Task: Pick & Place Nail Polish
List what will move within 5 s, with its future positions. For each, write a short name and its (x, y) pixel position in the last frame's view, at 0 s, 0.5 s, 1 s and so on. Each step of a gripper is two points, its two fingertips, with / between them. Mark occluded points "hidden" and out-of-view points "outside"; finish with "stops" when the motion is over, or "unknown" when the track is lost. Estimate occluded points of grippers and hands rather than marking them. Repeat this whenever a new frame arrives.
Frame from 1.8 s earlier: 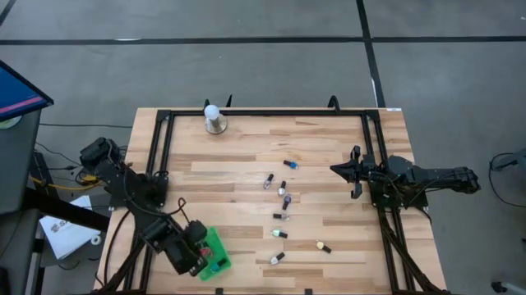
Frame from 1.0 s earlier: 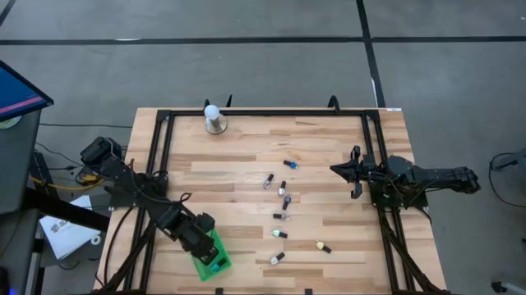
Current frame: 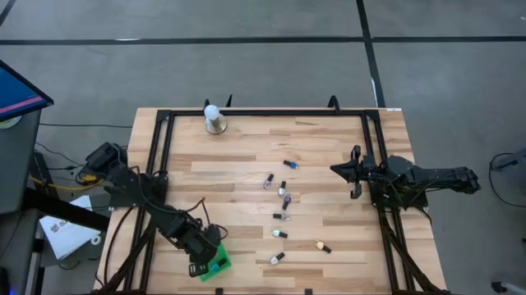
blue nail polish bottle: (290, 164) (290, 164) (290, 164) (290, 164) (290, 164) (290, 164) (290, 164) (290, 164) (290, 164) (290, 162) (233, 209)
robot's left gripper: (204, 255)/(204, 258) (203, 259)/(203, 262) (204, 259)/(204, 263) (204, 258)/(204, 266) (215, 239)/(216, 249) (207, 179)/(208, 187) (202, 166)/(203, 173) (202, 166)/(203, 173) (202, 166)/(203, 172) (201, 162)/(203, 168) (200, 150)/(204, 158)
robot's right gripper: (331, 167)/(331, 167) (331, 167)/(331, 167) (331, 167)/(331, 167) (331, 167)/(331, 167) (335, 162)/(335, 162) (336, 144)/(336, 141) (306, 152)/(312, 142) (294, 166)/(297, 156) (293, 172)/(296, 163) (295, 168)/(296, 165) (281, 154)/(281, 154)

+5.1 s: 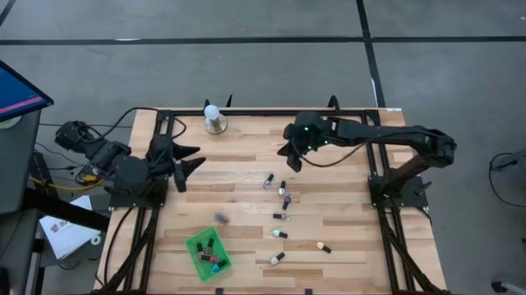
blue nail polish bottle: (221, 218) (177, 240) (168, 241) hidden hidden hidden (171, 245) (172, 244) hidden hidden (176, 241)
robot's left gripper: (200, 148)/(205, 157) (204, 173)/(206, 186) (179, 214)/(180, 228) (171, 232)/(174, 246) (165, 233)/(168, 247) (167, 232)/(170, 245) (168, 235)/(168, 249) (174, 240)/(172, 255) (174, 239)/(174, 248) (175, 241)/(175, 243) (179, 241)/(180, 243)
robot's right gripper: (278, 151)/(279, 151) (280, 166)/(280, 163) (283, 173)/(285, 168) stops

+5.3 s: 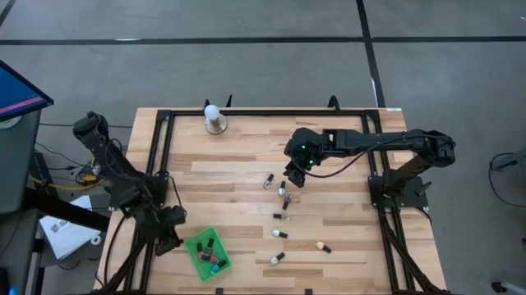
blue nail polish bottle: (177, 243) (192, 240) (213, 257) (214, 264) stops
robot's left gripper: (179, 244)/(179, 246) (198, 237)/(198, 240) (218, 253)/(218, 256) (216, 263)/(216, 266) (214, 264)/(214, 268) (214, 264)/(214, 269) (215, 261)/(214, 270) (234, 187)/(236, 194) (255, 165)/(259, 173) (266, 167)/(272, 175) (269, 170)/(275, 177)
robot's right gripper: (284, 174)/(286, 169) (284, 174)/(286, 169) (285, 175)/(287, 170) (285, 180)/(287, 174) (285, 180)/(287, 174) (286, 180)/(287, 175) (286, 180)/(287, 175) (289, 177)/(289, 172) (317, 154)/(316, 148) (321, 153)/(320, 147) (321, 164)/(320, 158)

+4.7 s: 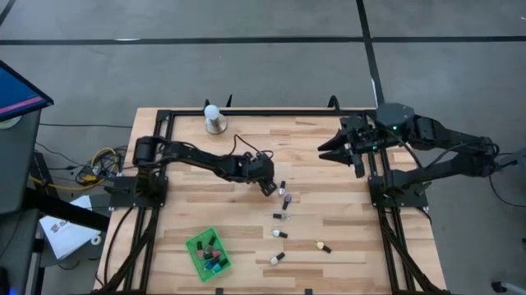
clear glitter nail polish bottle: hidden hidden (252, 187) (252, 185) (251, 184) (251, 184) (251, 184) (253, 186) (247, 193) (235, 201) (224, 209)
robot's left gripper: (266, 169)/(272, 176) (269, 174)/(274, 181) (269, 179)/(270, 180) (258, 170)/(261, 177) (248, 173)/(254, 185) (244, 177)/(249, 189) (248, 179)/(252, 192) (250, 187)/(251, 192) (250, 186)/(250, 189) (236, 186)/(237, 189) (221, 209)/(221, 212)
robot's right gripper: (320, 157)/(319, 151) (322, 167)/(320, 161) (322, 167)/(320, 161) (323, 168)/(321, 161) (323, 171)/(321, 164) (323, 171)/(321, 164) (323, 171)/(321, 164) (323, 170)/(321, 164) (323, 170)/(321, 164) (330, 163)/(327, 156) (370, 141)/(369, 140)

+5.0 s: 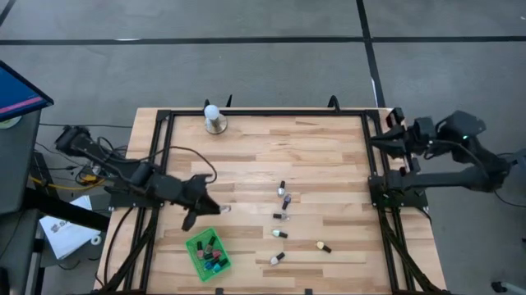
clear glitter nail polish bottle: (224, 209) (217, 223) (209, 236) (204, 247) stops
robot's left gripper: (221, 209)/(221, 212) (205, 232)/(205, 235) (199, 246)/(198, 249) (199, 244)/(198, 251) (208, 238)/(207, 242) (239, 181)/(239, 181) (266, 166)/(267, 169) (284, 163)/(289, 175) (283, 173)/(289, 184) (277, 178)/(284, 187) (268, 178)/(274, 188)
robot's right gripper: (370, 141)/(369, 140) (354, 151)/(354, 151) (349, 154)/(349, 154) (349, 154)/(349, 154) (349, 154)/(349, 154) (345, 158)/(345, 158) stops

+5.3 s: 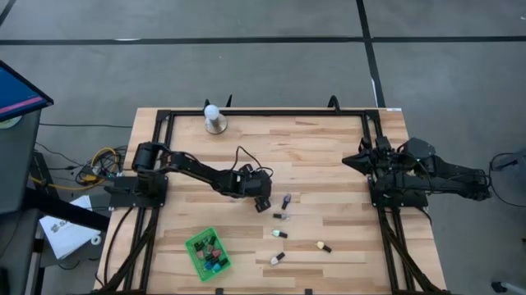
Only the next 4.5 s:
silver-white nail polish bottle: (240, 197) hidden hidden hidden hidden hidden hidden hidden (209, 244) (203, 249)
robot's left gripper: (263, 181)/(268, 192) (261, 176)/(267, 188) (259, 182)/(266, 192) (255, 188)/(264, 196) (253, 191)/(258, 197) (254, 192)/(257, 196) (257, 189)/(260, 193) (237, 215)/(237, 221) (208, 247)/(208, 253) (203, 251)/(203, 257)

